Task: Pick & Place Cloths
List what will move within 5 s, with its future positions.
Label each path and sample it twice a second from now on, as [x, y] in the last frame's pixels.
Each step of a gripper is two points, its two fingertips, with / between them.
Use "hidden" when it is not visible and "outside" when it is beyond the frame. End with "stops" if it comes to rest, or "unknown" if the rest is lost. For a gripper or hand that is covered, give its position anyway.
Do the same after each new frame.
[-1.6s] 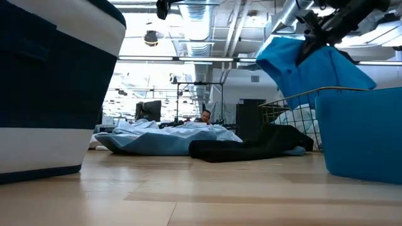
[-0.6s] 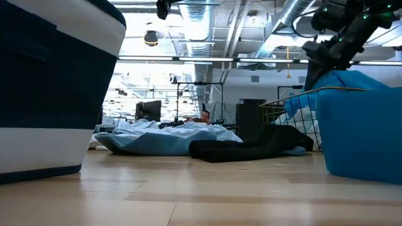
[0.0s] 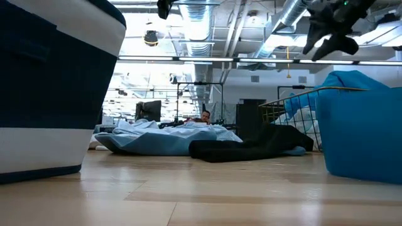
bright blue cloth: [334, 96] [329, 101] [323, 107] [317, 112] stops
gray-blue sock: [185, 144] [185, 144] [185, 144] [185, 144] [185, 144] [185, 144] [185, 132] [177, 82] [169, 33] [172, 35] [177, 35]
black sock: [252, 146] [252, 146] [252, 146] [252, 146] [252, 146] [252, 146] [247, 144] [234, 141] [226, 143] stops
robot's left gripper: outside outside outside [204, 13]/[206, 5] [189, 63]/[193, 59] [193, 127]/[198, 129] [191, 138]/[192, 138] [201, 33]/[201, 33] outside outside outside
robot's right gripper: [304, 53]/[312, 60] [330, 104]/[331, 104] [332, 134]/[332, 134] [306, 84]/[307, 85] [291, 29]/[293, 34] [292, 22]/[293, 28] [295, 14]/[296, 21] outside outside outside/[190, 23] [178, 15]/[181, 22]

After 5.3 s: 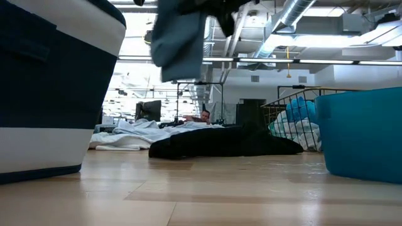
gray-blue sock: [179, 35] [252, 42] [324, 50] [363, 66] [372, 80] hidden hidden hidden hidden hidden hidden
black sock: [226, 143] [226, 143] [226, 143] [226, 143] [226, 143] [226, 143] [226, 143] [225, 143] [215, 140] [221, 56] [188, 43]
robot's left gripper: outside outside outside outside outside outside [241, 74]/[252, 65] [232, 135]/[244, 134] [223, 138]/[223, 138] [225, 10]/[225, 10] outside
robot's right gripper: [181, 15]/[181, 15] [280, 4]/[280, 4] [352, 35]/[352, 35] [378, 91]/[378, 91] outside/[390, 97] outside/[394, 43] outside/[372, 33] outside/[373, 31] outside/[365, 31] outside/[305, 13] outside

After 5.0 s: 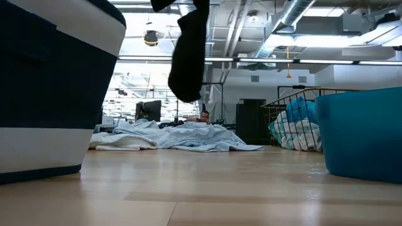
black sock: [188, 43] [200, 33] [194, 27] [200, 23] [211, 28] [235, 24] [303, 20] [380, 34] [388, 49] [389, 70] [389, 87]
robot's right gripper: outside outside outside outside outside/[201, 0] outside outside [350, 29]/[350, 29] [384, 69]/[384, 69] outside outside

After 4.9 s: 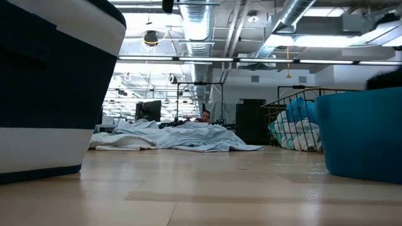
light blue collared shirt: [182, 136] [182, 136] [182, 136] [182, 136] [182, 136] [182, 136] [182, 136] [182, 136] [182, 136] [183, 136] [191, 123]
robot's left gripper: outside outside outside outside outside outside outside [203, 34]/[212, 25] [211, 96]/[222, 94] [203, 144]/[214, 147] [220, 94]/[220, 94]
robot's right gripper: outside outside outside outside outside outside [396, 107]/[395, 107] outside/[367, 1] outside/[341, 13] outside/[341, 6] outside/[325, 10]

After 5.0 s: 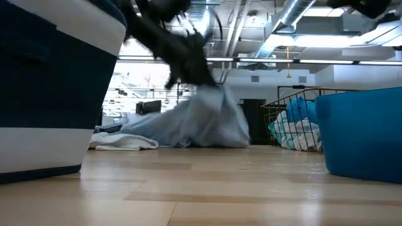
light blue collared shirt: [191, 123] [180, 79] [167, 77] [164, 78] [160, 77] [203, 73] [234, 72] [245, 73] [242, 76] [247, 77] [252, 78]
robot's left gripper: [220, 94]/[220, 94] outside outside outside outside outside [207, 4]/outside outside [205, 9]/outside outside outside
robot's right gripper: outside/[325, 10] outside/[261, 10] outside/[212, 10] [169, 7]/[179, 28] [172, 10]/[173, 10] outside outside outside outside outside outside

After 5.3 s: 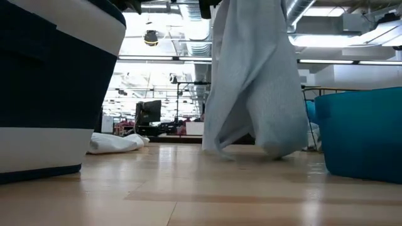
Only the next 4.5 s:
light blue collared shirt: [255, 79] [236, 57] [191, 27] [147, 6] hidden hidden hidden hidden hidden hidden

